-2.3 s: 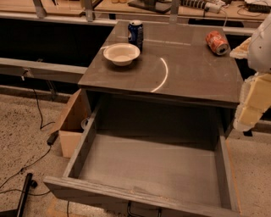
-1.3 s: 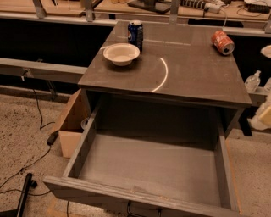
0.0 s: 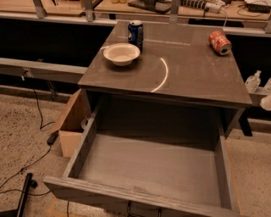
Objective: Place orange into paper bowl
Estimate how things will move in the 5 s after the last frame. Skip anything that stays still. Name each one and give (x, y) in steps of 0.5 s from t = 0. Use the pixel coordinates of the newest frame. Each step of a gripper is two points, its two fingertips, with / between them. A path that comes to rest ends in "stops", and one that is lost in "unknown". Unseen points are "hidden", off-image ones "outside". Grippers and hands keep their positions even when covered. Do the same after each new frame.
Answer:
robot gripper: (262, 104)/(269, 94) (245, 90)/(253, 82) (227, 75)/(235, 70) (225, 74)/(233, 69) (219, 68)/(226, 64) (212, 60)/(220, 57) (208, 54)/(217, 50) (206, 50)/(217, 46) (208, 47)/(222, 43) (210, 47)/(224, 42) (216, 42)/(229, 36)

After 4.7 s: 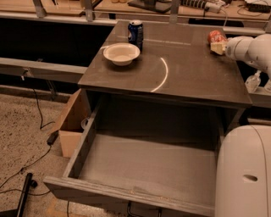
red Coca-Cola can: (219, 42) (224, 36) (230, 33) (226, 36) (225, 38) (229, 43) (221, 60) (216, 67) (210, 73) (190, 97) (161, 122)
robot gripper: (211, 46)/(225, 41) (218, 40)/(231, 33) (227, 38)/(240, 29) (224, 41)/(237, 30) (224, 42)/(237, 31) (229, 49)/(242, 36) (223, 66)/(235, 53) (219, 72)/(229, 59) (214, 79)/(224, 66) (197, 104)/(203, 88) (166, 131)/(171, 111)

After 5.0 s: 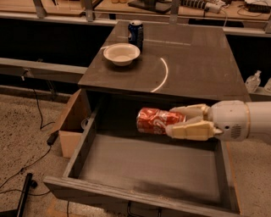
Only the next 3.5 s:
red Coca-Cola can: (161, 122) (149, 145) (137, 159) (133, 157) (139, 161) (149, 167) (160, 173) (171, 178)
robot gripper: (166, 131)/(171, 111) (154, 153)/(158, 134) (141, 165)/(145, 147) (134, 161)/(141, 145) (135, 161)/(144, 145) (154, 148)/(166, 134) (173, 136)/(187, 123) (199, 125)/(203, 121)

